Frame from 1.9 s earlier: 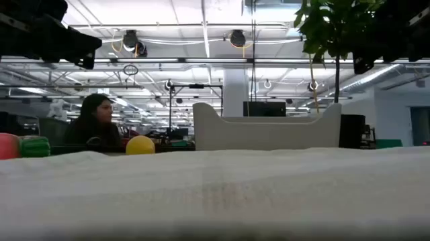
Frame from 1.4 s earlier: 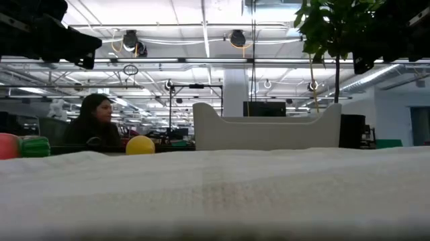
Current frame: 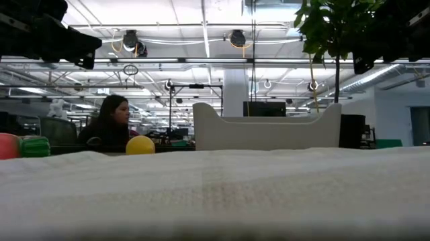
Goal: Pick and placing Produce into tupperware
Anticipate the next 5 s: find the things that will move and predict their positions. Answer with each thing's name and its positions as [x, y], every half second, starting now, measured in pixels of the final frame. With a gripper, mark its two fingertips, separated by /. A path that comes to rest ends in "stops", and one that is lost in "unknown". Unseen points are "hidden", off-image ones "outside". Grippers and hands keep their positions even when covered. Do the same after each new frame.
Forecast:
robot's left gripper: [100, 43]/[98, 42] [100, 43]/[98, 42] [100, 43]/[98, 42] [100, 43]/[98, 42] [100, 43]/[98, 42] [100, 43]/[98, 42] [103, 38]/[100, 37] [104, 31]/[102, 30] [93, 12]/[90, 9] outside [92, 3]/[90, 1]

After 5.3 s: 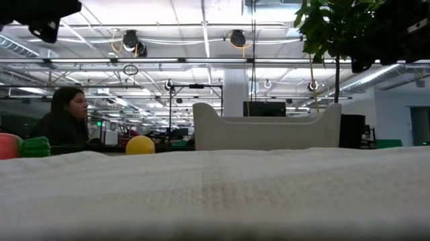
robot's left gripper: [77, 1]/outside outside outside [16, 16]/[16, 16] [3, 48]/[2, 47] outside outside outside outside outside outside

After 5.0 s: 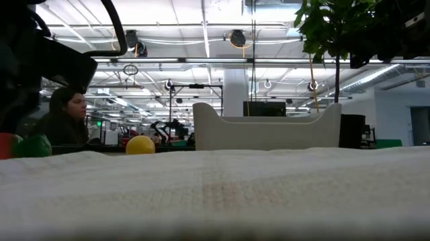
orange toy carrot: [7, 147] [19, 143] [40, 141] [38, 144] [36, 147] [35, 149] [37, 150] [39, 151] [40, 150] [31, 145] [54, 141]
robot's left gripper: outside [5, 168]/outside [21, 168]/[7, 167] [25, 167]/[13, 166] [40, 165]/[26, 164] [42, 163]/[21, 166] [53, 168]/[22, 176] [44, 179]/[16, 188] [40, 181]/[26, 186] [38, 161]/[23, 161] [66, 155]/[53, 157]

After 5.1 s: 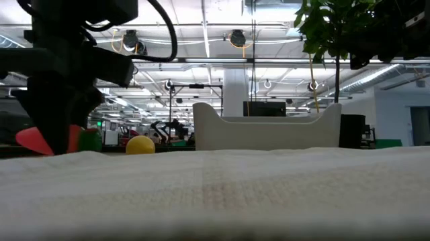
orange toy carrot: [59, 141] [120, 83] [180, 30] [208, 31] [227, 51] [245, 71] [254, 91] [256, 96] [248, 105] [246, 114] [247, 122]
robot's left gripper: [73, 153]/[62, 154] [141, 101]/[135, 95] [196, 42]/[192, 31] [221, 45]/[223, 32] [236, 64]/[239, 54] [256, 73]/[258, 65] [264, 104]/[265, 103] [267, 101]/[270, 99] [254, 116]/[257, 114] [249, 124]/[253, 124] [249, 133]/[253, 134]
robot's right gripper: [339, 47]/[339, 47] [339, 47]/[339, 47] [339, 45]/[339, 45] [339, 45]/[339, 45] [337, 48]/[337, 48] [336, 51]/[336, 51] [334, 54]/[334, 54] stops

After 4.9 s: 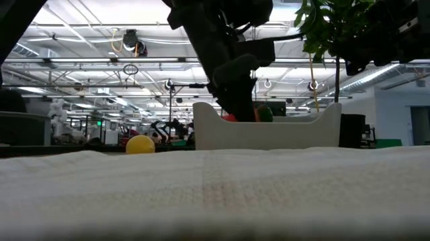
orange toy carrot: [246, 120] [249, 128] hidden hidden hidden hidden hidden hidden hidden hidden hidden
robot's left gripper: [251, 130]/[255, 131] [259, 140]/[265, 142] [257, 150]/[264, 153] [260, 150]/[266, 152] [260, 150]/[267, 153] [264, 140]/[270, 142] [267, 103]/[271, 104] [266, 104]/[266, 104] [245, 80]/[245, 80] [232, 5]/[232, 5] [192, 29]/[192, 29]
robot's right gripper: [333, 57]/[333, 57] [333, 57]/[333, 57] [333, 57]/[333, 57] [333, 57]/[333, 57] [333, 57]/[333, 57] [333, 57]/[333, 57] [333, 57]/[333, 57] [333, 57]/[333, 57] [333, 59]/[333, 59] [332, 53]/[332, 53] [331, 47]/[331, 47]

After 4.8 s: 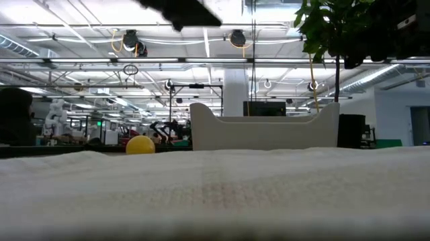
robot's left gripper: [221, 23]/[221, 23] [163, 29]/[163, 29] [153, 63]/[153, 63] [154, 62]/[154, 62] [154, 61]/[154, 62] [154, 61]/[154, 61] [154, 62]/[154, 62] [154, 61]/[154, 61] [153, 65]/[153, 66] [151, 71]/[151, 71] [151, 71]/[151, 71]
robot's right gripper: [332, 49]/[332, 49] [331, 47]/[331, 47] [322, 63]/[322, 63] [312, 70]/[312, 70] [300, 71]/[300, 71] [268, 65]/[268, 65] [240, 73]/[240, 73] [234, 102]/[234, 102] [247, 113]/[247, 113] [248, 115]/[248, 115] [230, 97]/[230, 97]

